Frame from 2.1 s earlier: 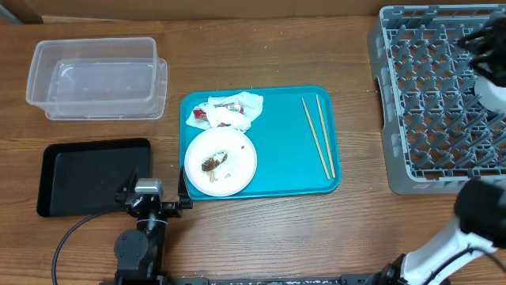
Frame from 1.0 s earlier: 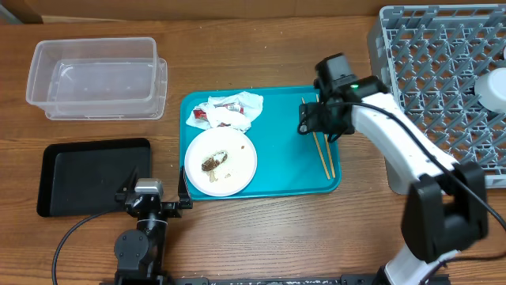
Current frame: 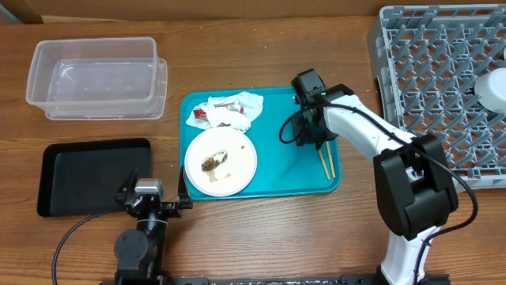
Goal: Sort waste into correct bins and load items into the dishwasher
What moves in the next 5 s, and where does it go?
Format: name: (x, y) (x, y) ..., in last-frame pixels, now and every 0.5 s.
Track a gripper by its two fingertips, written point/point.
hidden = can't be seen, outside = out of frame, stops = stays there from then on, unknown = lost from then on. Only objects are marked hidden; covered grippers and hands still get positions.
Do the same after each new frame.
wooden chopstick: (315, 139) (314, 141) (313, 143) (343, 77) (417, 47) hidden hidden hidden hidden hidden hidden
robot's right gripper: (301, 139)/(317, 136) (305, 140)/(319, 137) (313, 144)/(313, 144) (339, 75)/(339, 75) (430, 40)/(430, 40) (420, 57)/(421, 57) (403, 65)/(417, 65) (329, 92)/(359, 92) (301, 123)/(327, 119) (307, 135)/(327, 132) (318, 140)/(319, 140)

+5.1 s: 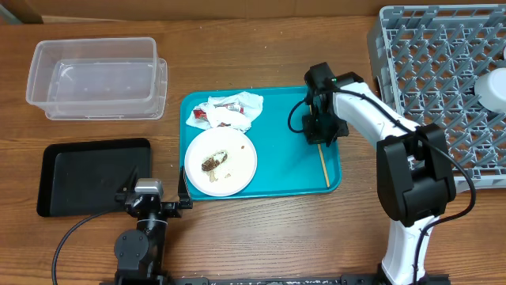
wooden chopstick: (319, 146) (387, 89) (422, 55) (415, 55) hidden hidden hidden hidden hidden hidden hidden
robot's left gripper: (138, 168)/(181, 167) (138, 168)/(181, 167) (138, 168)/(181, 167) (138, 168)/(181, 167) (138, 168)/(181, 167) (138, 168)/(181, 167) (138, 168)/(181, 167) (138, 168)/(181, 167) (175, 163)/(208, 175) (175, 150)/(209, 170) (227, 123)/(254, 136)
robot's right gripper: (319, 141)/(320, 141) (386, 54)/(387, 54) (429, 38)/(429, 38) (412, 49)/(426, 49) (379, 69)/(390, 72) (284, 97)/(315, 94) (320, 93)/(362, 98) (431, 81)/(472, 107) (443, 81)/(483, 110) stops

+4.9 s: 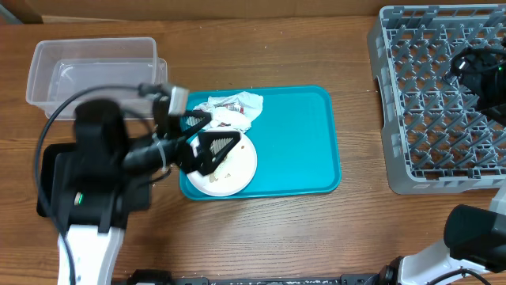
white plate: (221, 162) (221, 162) (221, 162) (221, 162) (221, 162) (221, 162) (219, 162) (205, 160) (176, 156) (146, 152) (129, 150)
white rice: (219, 162) (219, 162) (219, 162) (219, 162) (219, 162) (219, 162) (217, 162) (204, 161) (175, 158) (146, 155) (127, 155)
robot's left gripper: (214, 117)/(240, 134) (257, 156)/(294, 172) (246, 151)/(283, 156) (253, 162)/(272, 163) (251, 167)/(264, 167) (254, 166)/(256, 166) (255, 159)/(255, 159) (246, 164)/(246, 164) (228, 144)/(228, 144) (171, 123)/(171, 123) (156, 124)/(156, 124)

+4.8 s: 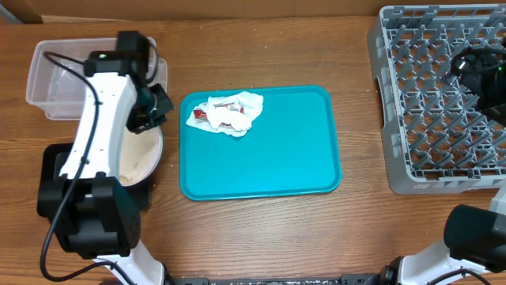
white plate: (129, 150) (128, 151) (128, 147) (130, 143) (118, 147) (99, 146) (117, 139) (208, 137) (274, 138) (293, 140) (292, 141)
brown food scrap: hidden (114, 168) (111, 169) (94, 175) (87, 178) (89, 177) (89, 177) hidden (89, 177) stops
white rice: (129, 154) (124, 158) (121, 163) (121, 169) stops
robot's left gripper: (159, 124)/(159, 124) (148, 123)/(148, 123) (132, 117)/(132, 116) (130, 115)/(130, 115) (108, 117)/(108, 117) (81, 122)/(81, 121) (95, 117)/(95, 117) (215, 122)/(215, 122) (312, 145)/(312, 145) (308, 143)/(331, 154) (244, 112)/(282, 112)

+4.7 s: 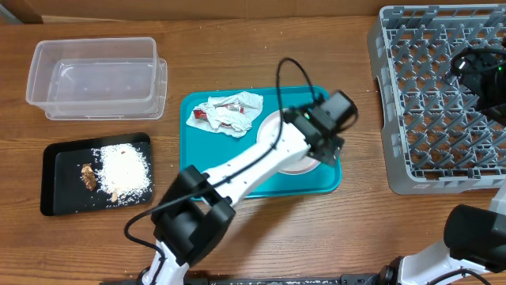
robot's left gripper: (292, 136)/(327, 149) (215, 111)/(251, 105) (212, 124)/(237, 114) (220, 118)/(238, 109) (231, 119)/(240, 114) (233, 125)/(233, 125) (226, 124)/(240, 117) (224, 128)/(242, 119) (226, 128)/(242, 119) (227, 131)/(240, 124) (231, 135)/(231, 134)

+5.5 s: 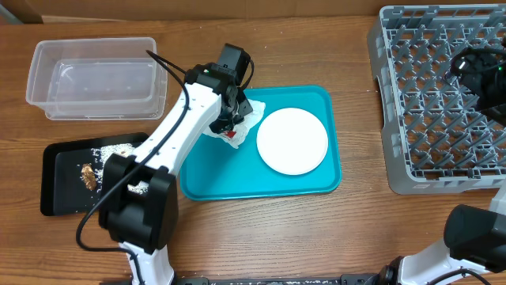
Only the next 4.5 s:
red wrapper: (221, 117) (221, 117) (221, 117) (221, 117) (221, 117) (221, 117) (221, 117) (218, 120) (209, 88) (136, 64)
robot's left gripper: (233, 119)/(233, 119) (201, 89)/(201, 89) (111, 60)/(113, 57) (114, 77)/(140, 51) (199, 99)/(227, 85) (205, 115)/(226, 105) (201, 116)/(218, 107) (210, 119)/(210, 119) (201, 79)/(201, 79) (109, 57)/(110, 57)

